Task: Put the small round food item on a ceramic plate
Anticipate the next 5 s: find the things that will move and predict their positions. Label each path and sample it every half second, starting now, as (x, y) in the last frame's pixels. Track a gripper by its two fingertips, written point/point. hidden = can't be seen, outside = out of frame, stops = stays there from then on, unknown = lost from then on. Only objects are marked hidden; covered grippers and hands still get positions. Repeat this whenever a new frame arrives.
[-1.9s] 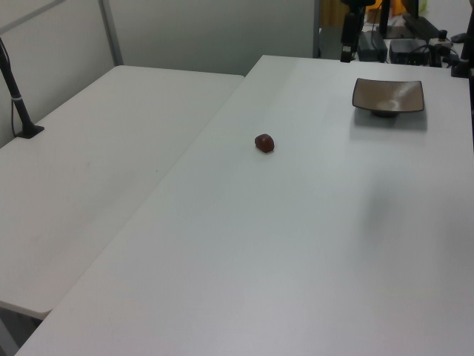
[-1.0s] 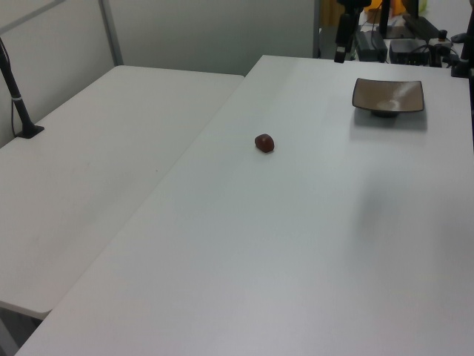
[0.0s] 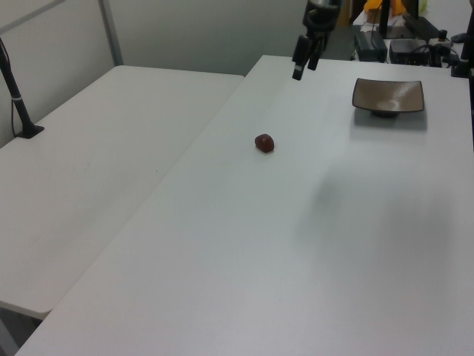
small round brown food item: (264, 143) (264, 143) (264, 143) (264, 143) (264, 143) (264, 143) (264, 143) (264, 143) (264, 138) (265, 116) (279, 86)
gripper: (310, 71)/(296, 80) (290, 79)/(268, 85) (276, 93)/(252, 98) (275, 109)/(250, 115) (273, 120)/(249, 128) (271, 131)/(247, 138) (274, 135)/(251, 144) (272, 140)/(255, 147) (267, 140)/(258, 143) (267, 115)/(261, 117) (278, 84)/(271, 85)

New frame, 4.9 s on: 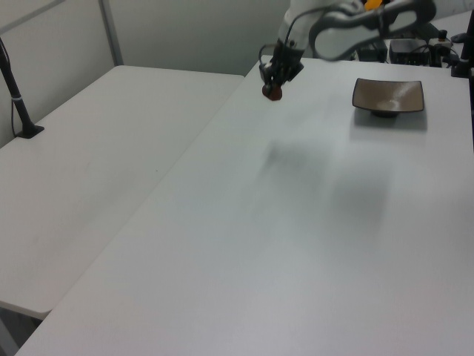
small round brown food item: (272, 91) (301, 69) (329, 57) (354, 61) (371, 72) (379, 86) (384, 99) stops
gripper: (275, 92)/(268, 93) (300, 63)/(293, 64) (328, 59)/(325, 61) (354, 61)/(353, 63) (370, 74)/(370, 76) (378, 86)/(379, 89) (383, 99)/(383, 103) (383, 97)/(384, 106) (376, 58)/(373, 70) (369, 26)/(359, 33) (356, 46)/(347, 54)

